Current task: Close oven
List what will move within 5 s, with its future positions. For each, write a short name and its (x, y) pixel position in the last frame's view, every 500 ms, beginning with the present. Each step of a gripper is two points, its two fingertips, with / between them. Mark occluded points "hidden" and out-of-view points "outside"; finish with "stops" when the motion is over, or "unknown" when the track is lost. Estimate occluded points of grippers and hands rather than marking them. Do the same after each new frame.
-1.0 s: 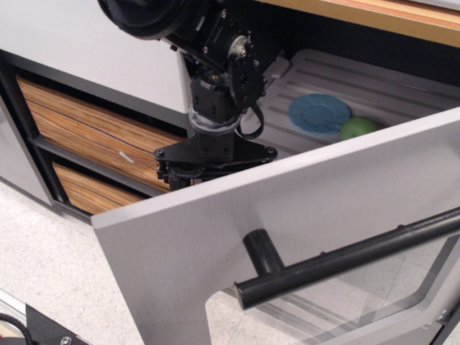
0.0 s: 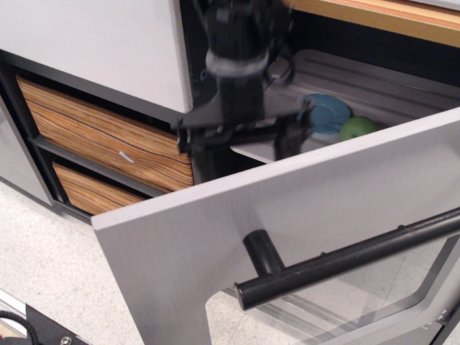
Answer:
gray oven door with window and black handle: (311, 257) (311, 257) (311, 257) (311, 257) (305, 234) (303, 219) (303, 218) (303, 219) (303, 216) (316, 170) (331, 152)
black robot gripper: (209, 197)/(286, 177) (249, 149)/(346, 127) (286, 141)/(408, 115) (297, 221)/(409, 204) (275, 188)/(379, 167) (258, 213)/(370, 192) (303, 344)/(424, 344) (313, 344)/(423, 344) (296, 344)/(390, 344) (269, 288)/(347, 287) (272, 216)/(340, 206)

